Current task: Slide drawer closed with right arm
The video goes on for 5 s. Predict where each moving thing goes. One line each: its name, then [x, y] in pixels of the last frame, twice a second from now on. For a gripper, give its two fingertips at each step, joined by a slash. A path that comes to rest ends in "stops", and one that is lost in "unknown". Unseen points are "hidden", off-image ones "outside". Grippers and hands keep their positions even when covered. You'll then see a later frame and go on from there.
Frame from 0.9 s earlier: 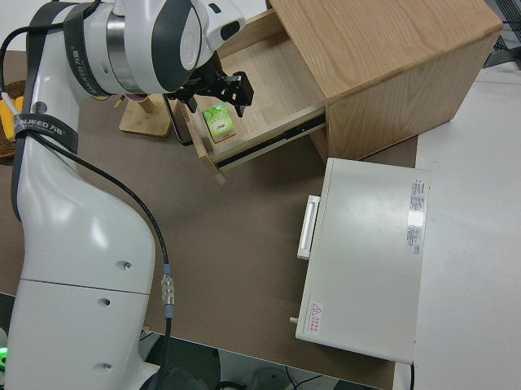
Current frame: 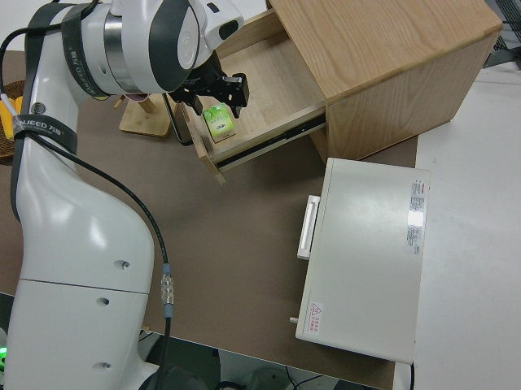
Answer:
wooden drawer with black handle: [251, 93] [251, 93] [251, 93] [251, 93] [251, 93] [251, 93] [251, 93] [251, 93] [258, 89] [276, 81] [295, 73]
small green box: [219, 122] [219, 122] [219, 122] [219, 122] [219, 122] [219, 122] [219, 122] [219, 122] [226, 119] [245, 110] [263, 102]
black robot gripper: [199, 114]/[237, 117] [212, 117]/[225, 118] [209, 117]/[214, 118] [192, 121]/[196, 120] [164, 128]/[168, 126] [137, 136]/[141, 132] [143, 139]/[147, 135] [158, 140]/[162, 137] [175, 137]/[179, 134] [195, 128]/[199, 125] [215, 118]/[219, 116]

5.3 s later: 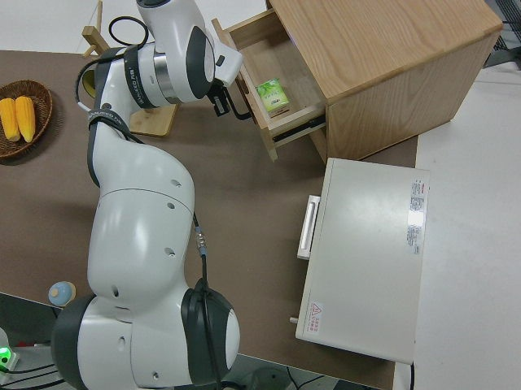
wooden drawer with black handle: [304, 69] [325, 60] [346, 51] [356, 47] [358, 46] stops
black robot gripper: [225, 113]/[230, 110] [250, 109]/[254, 107] [274, 106]/[278, 103] [285, 103]/[289, 101] [288, 102]/[292, 100] [281, 102]/[285, 99] [236, 103]/[240, 101] [199, 104]/[205, 103] [191, 108]/[211, 109] [183, 112]/[218, 116] [177, 115]/[222, 120]

